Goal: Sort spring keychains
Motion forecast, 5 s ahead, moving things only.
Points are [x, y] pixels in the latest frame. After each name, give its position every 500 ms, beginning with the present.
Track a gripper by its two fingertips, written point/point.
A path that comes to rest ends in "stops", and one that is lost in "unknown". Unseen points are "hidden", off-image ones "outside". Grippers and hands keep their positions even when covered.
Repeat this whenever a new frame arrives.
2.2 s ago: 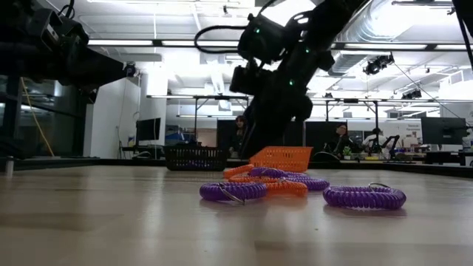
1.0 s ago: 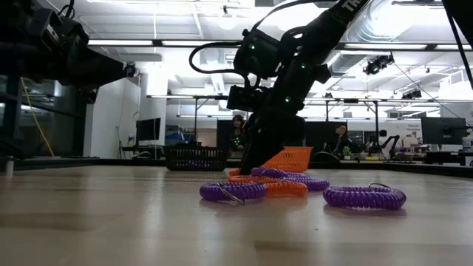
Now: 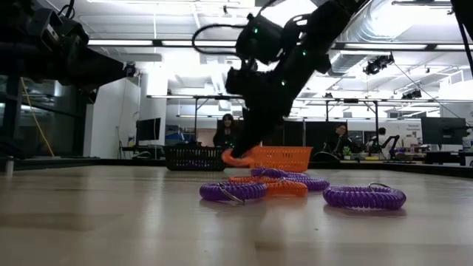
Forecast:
orange spring keychain: [237, 157] [243, 105] [265, 107] [281, 120] hidden hidden hidden hidden hidden hidden hidden
robot's right gripper: [233, 155]/[233, 155] [236, 103]/[237, 103] [257, 106]/[260, 107] [273, 119]/[275, 120] [274, 120]/[278, 123] [266, 114]/[270, 118] [260, 105]/[256, 106] [257, 122]/[258, 124] [250, 143]/[265, 154] [248, 160]/[265, 171] [255, 185]/[269, 190]

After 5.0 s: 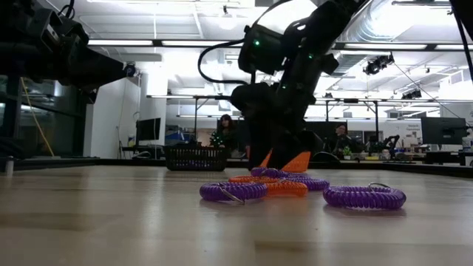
purple spring keychain: hidden hidden hidden hidden [223, 133] [206, 114] [205, 124] [205, 132] hidden hidden hidden
robot's right gripper: [255, 185]/[269, 190] [267, 196]/[272, 192] [268, 196]/[270, 194] [261, 185]/[262, 185] [212, 123]/[213, 124] [196, 73]/[197, 74] [190, 108]/[192, 109] [198, 130]/[201, 132] [198, 131]/[203, 135] [189, 119]/[195, 125] [200, 104]/[203, 113]

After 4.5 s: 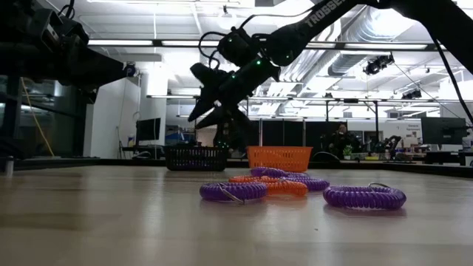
purple spring keychain: [290, 177] [290, 177] [290, 177] [290, 177] [290, 177] [291, 177] [294, 177] [295, 177] [300, 177] [303, 177] [249, 134]
robot's right gripper: [189, 119]/[195, 125] [200, 104]/[203, 113] [273, 137]/[270, 142] [297, 146]/[293, 148] [313, 164]/[314, 166] [295, 157]/[303, 160] [303, 180]/[313, 182] [302, 183]/[311, 185] [315, 195]/[320, 195] [309, 185]/[310, 185] [261, 148]/[262, 149]

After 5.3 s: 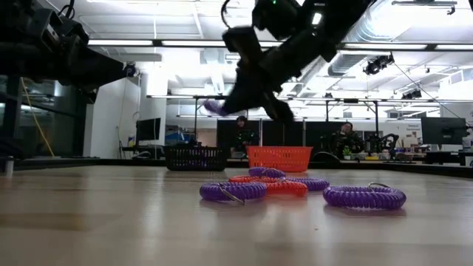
purple spring keychain: [217, 108] [202, 79] [207, 94] [204, 129] [205, 142] hidden hidden hidden hidden hidden hidden
robot's right gripper: [219, 112]/[220, 112] [208, 82]/[208, 83] [207, 91]/[208, 91] [208, 135]/[208, 135] [207, 139]/[210, 141] [203, 137]/[212, 141] [193, 110]/[198, 118] [232, 123]/[232, 130] [256, 128]/[248, 133] [301, 160]/[303, 163] [273, 158]/[285, 166]

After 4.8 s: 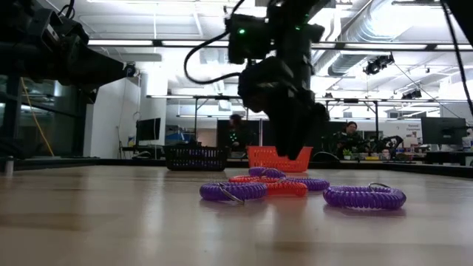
purple spring keychain: [267, 173] [267, 173] [267, 173] [267, 173] [267, 173] [265, 167] [261, 155] [256, 143] [234, 121] [212, 99] [198, 106]
robot's right gripper: [284, 156]/[293, 160] [271, 164]/[283, 171] [267, 165]/[280, 171] [267, 182]/[280, 187] [275, 197]/[285, 198] [275, 197]/[279, 195] [272, 185]/[273, 185] [257, 144]/[257, 144] [209, 82]/[210, 82] [208, 68]/[209, 69] [203, 106]/[204, 107]

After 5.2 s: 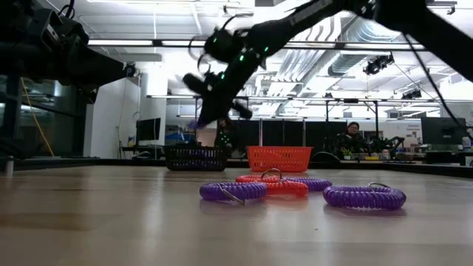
purple spring keychain: [197, 125] [195, 143] hidden hidden hidden hidden hidden hidden hidden hidden hidden
robot's right gripper: [198, 126]/[199, 126] [195, 140]/[199, 141] [187, 132]/[196, 138] [198, 80]/[204, 87] [243, 68]/[245, 73] [245, 54]/[243, 61] [262, 112]/[255, 116] [263, 152]/[259, 153] [259, 154]/[260, 157] [260, 171]/[262, 172] [256, 195]/[258, 193]

